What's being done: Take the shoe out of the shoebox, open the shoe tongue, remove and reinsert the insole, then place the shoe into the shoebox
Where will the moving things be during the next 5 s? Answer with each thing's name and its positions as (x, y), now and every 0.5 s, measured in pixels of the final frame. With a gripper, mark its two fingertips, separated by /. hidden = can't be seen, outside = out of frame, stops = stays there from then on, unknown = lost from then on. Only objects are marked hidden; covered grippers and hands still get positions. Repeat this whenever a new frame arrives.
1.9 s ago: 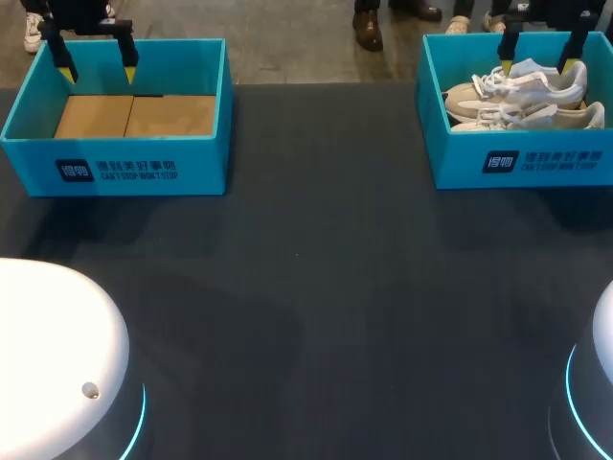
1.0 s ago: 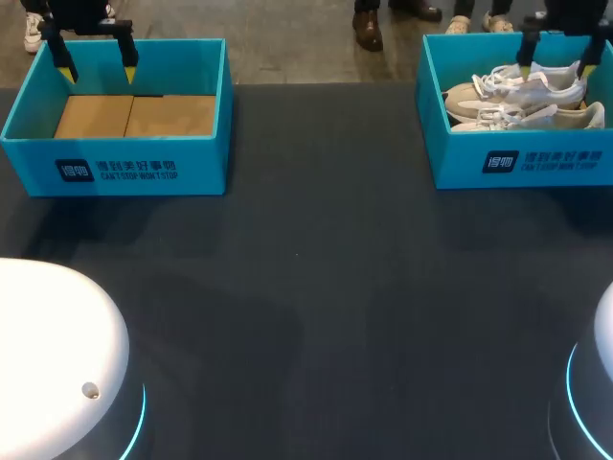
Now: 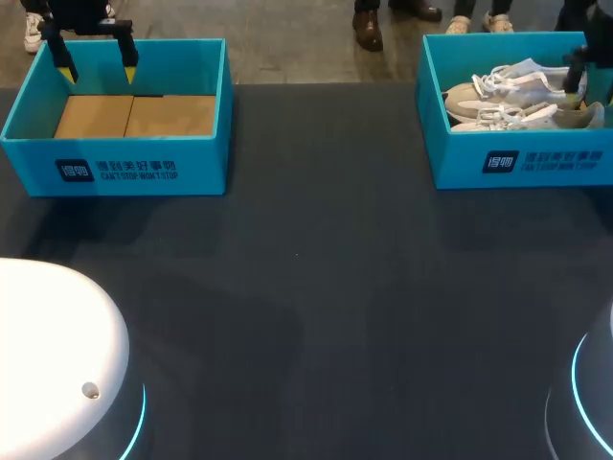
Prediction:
white sneaker: (526, 128) (526, 128) (526, 128) (526, 128) (526, 128) (526, 127) (526, 120) (528, 106) (532, 88) (537, 70) (524, 73)
robot's right gripper: (571, 103)/(607, 102) (585, 108)/(610, 107) (585, 116)/outside (574, 124)/(611, 122) (576, 129)/(607, 128) (584, 135)/(603, 135) (591, 136)/(601, 136) (592, 122)/(597, 122) (603, 99)/(609, 99) outside outside

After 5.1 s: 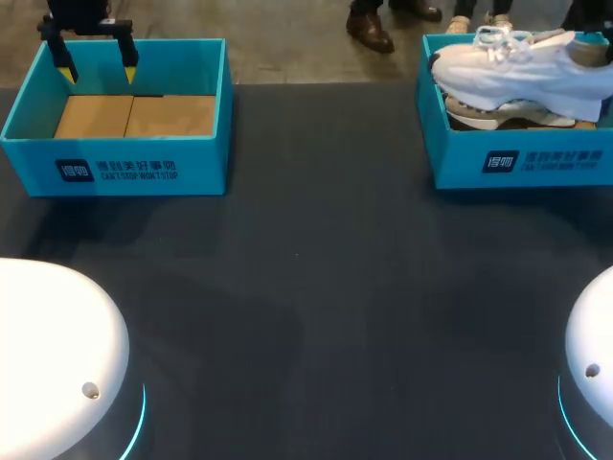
white sneaker: (521, 75) (507, 120) (498, 145) (473, 171) (427, 232) (391, 266) (385, 270) (348, 286) (325, 309) (310, 322) (308, 327)
robot's right gripper: outside (602, 125)/(610, 124) (605, 149)/(611, 149) (567, 174)/(575, 173) (528, 229)/(536, 228) (494, 260)/(502, 259) (487, 262)/(494, 261) (448, 274)/(455, 272) (421, 295)/(427, 294) (407, 308)/(413, 306) (403, 316)/(409, 315)

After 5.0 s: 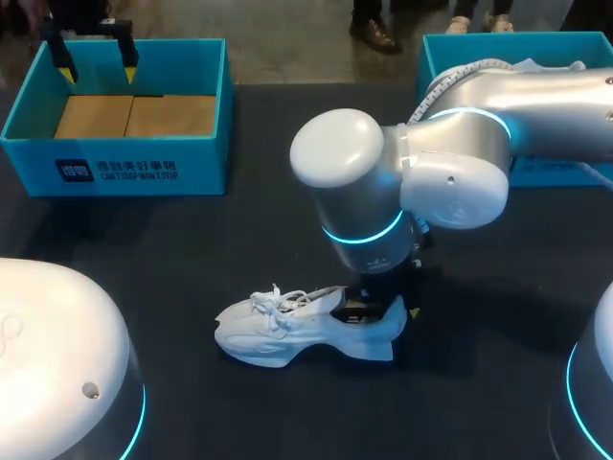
robot's right gripper: (403, 316)/(409, 315) (390, 317)/(419, 310) (373, 299)/(428, 283) (395, 292)/(443, 262) (415, 288)/(453, 259) (441, 298)/(458, 263) (450, 305)/(459, 264) (461, 315)/(465, 271) (457, 317)/(457, 274) (448, 325)/(445, 280) (436, 333)/(433, 288)

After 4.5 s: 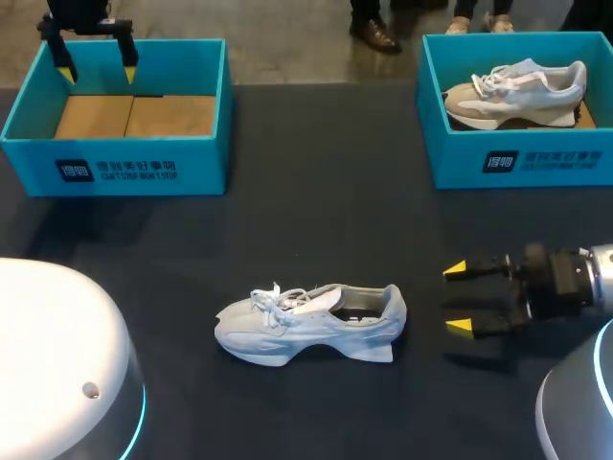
robot's right gripper: (448, 325)/(445, 280) (436, 333)/(433, 288) (418, 342)/(416, 297) (405, 342)/(405, 297) (395, 343)/(396, 299) (390, 343)/(391, 298) (382, 345)/(383, 300) (374, 346)/(374, 301) (366, 348)/(367, 303) (361, 346)/(361, 306) (361, 345)/(362, 306)

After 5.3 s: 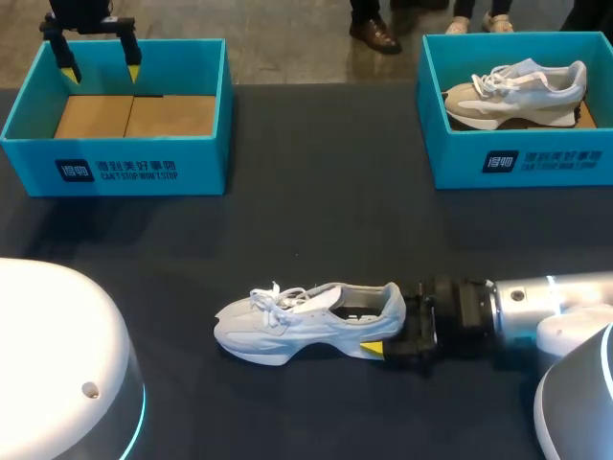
robot's left gripper: (82, 80)/(132, 78) (115, 102)/(169, 96) (129, 125)/(183, 116) (165, 159)/(222, 155) (203, 218)/(264, 217) (218, 234)/(278, 236) (251, 266)/(311, 267) (284, 288)/(342, 294) (307, 296)/(362, 303) (313, 298)/(353, 304) (320, 300)/(333, 301)

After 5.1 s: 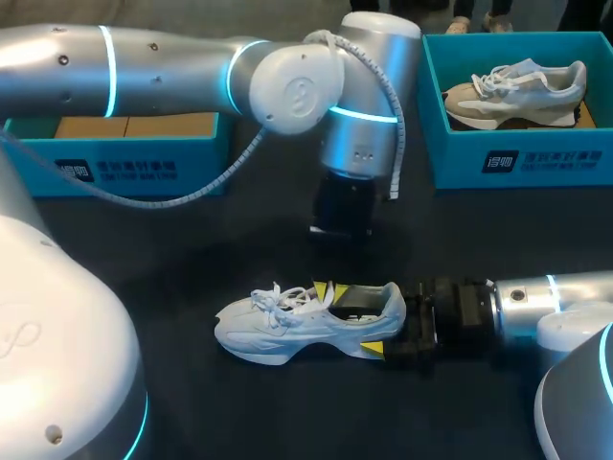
robot's left gripper: (322, 300)/(330, 301) (305, 298)/(307, 298) (276, 301)/(291, 299) (286, 289)/(320, 291) (296, 288)/(315, 293) (286, 291)/(289, 291) (249, 306)/(251, 305) (239, 322)/(254, 319) (217, 305)/(269, 301) (233, 259)/(269, 266) (268, 256)/(269, 256)

